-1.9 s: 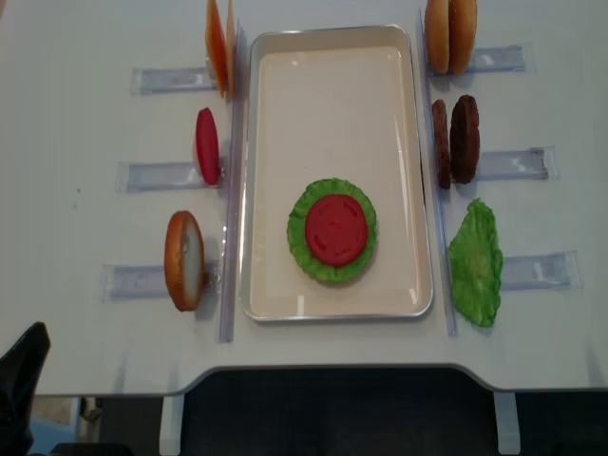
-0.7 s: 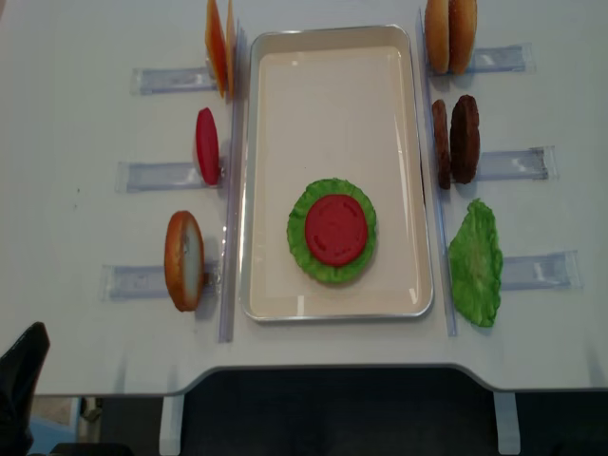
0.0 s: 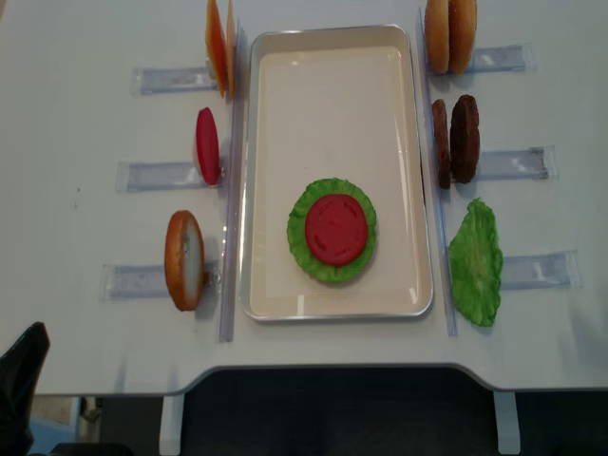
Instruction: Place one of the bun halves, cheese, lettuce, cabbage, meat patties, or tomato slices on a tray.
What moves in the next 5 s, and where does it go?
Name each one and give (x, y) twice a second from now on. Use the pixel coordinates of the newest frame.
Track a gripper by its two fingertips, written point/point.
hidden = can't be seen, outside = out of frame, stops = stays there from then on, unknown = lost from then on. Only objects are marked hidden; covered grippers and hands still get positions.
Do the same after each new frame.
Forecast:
right gripper: outside outside outside outside (599, 84)/(606, 78) (588, 78)/(606, 73) (540, 86)/(590, 82) (495, 92)/(557, 93) (457, 104)/(520, 107) (420, 112)/(482, 108) (412, 116)/(473, 108)

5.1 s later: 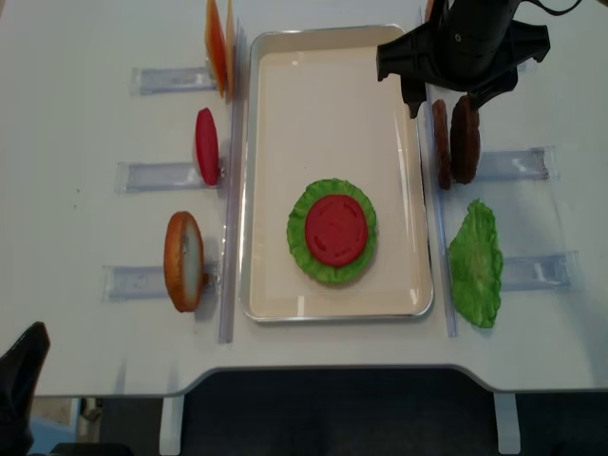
right gripper: (413, 117)/(474, 108) (409, 130)/(468, 119) (403, 137)/(461, 128) (403, 140)/(461, 131) (405, 139)/(463, 129) (406, 139)/(464, 129) (406, 150)/(460, 140) (411, 151)/(458, 141) (417, 150)/(455, 141) (425, 148)/(453, 140) (435, 143)/(450, 139)

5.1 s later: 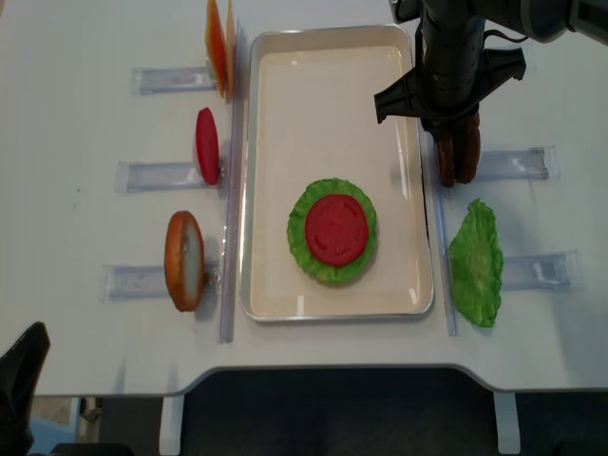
brown meat patty: (445, 143) (451, 141) (452, 136) (445, 128) (425, 129) (391, 142) (347, 167) (335, 177) (324, 187) (320, 207) (323, 206)
right gripper: (437, 142)/(449, 139) (444, 136)/(457, 133) (445, 128)/(458, 126) (438, 119)/(449, 119) (418, 119)/(427, 121) (384, 133)/(392, 137) (342, 159)/(349, 164) (333, 169)/(340, 174) (325, 179)/(331, 185) (323, 200)/(329, 206) (324, 199)/(330, 205)

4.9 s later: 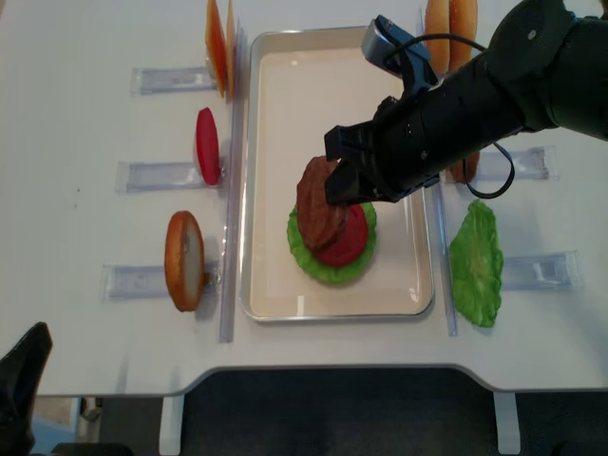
brown meat patty: (323, 203) (324, 217) (326, 218) (328, 219) (331, 221) (336, 224) stops
right gripper: (324, 198)/(330, 203) (325, 209)/(331, 215) (327, 211)/(332, 217) (329, 214)/(335, 218) (330, 220)/(346, 221) (329, 223)/(372, 225) (341, 221)/(391, 221) (362, 208)/(415, 204) (385, 192)/(440, 183) (408, 176)/(466, 163) (436, 134)/(500, 121)

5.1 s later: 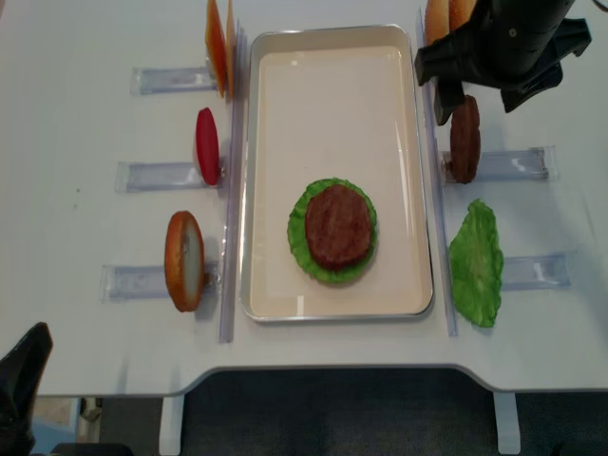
right gripper: (441, 124)/(506, 112) (522, 87)/(591, 85) (571, 77)/(606, 77) outside outside outside outside outside outside outside outside

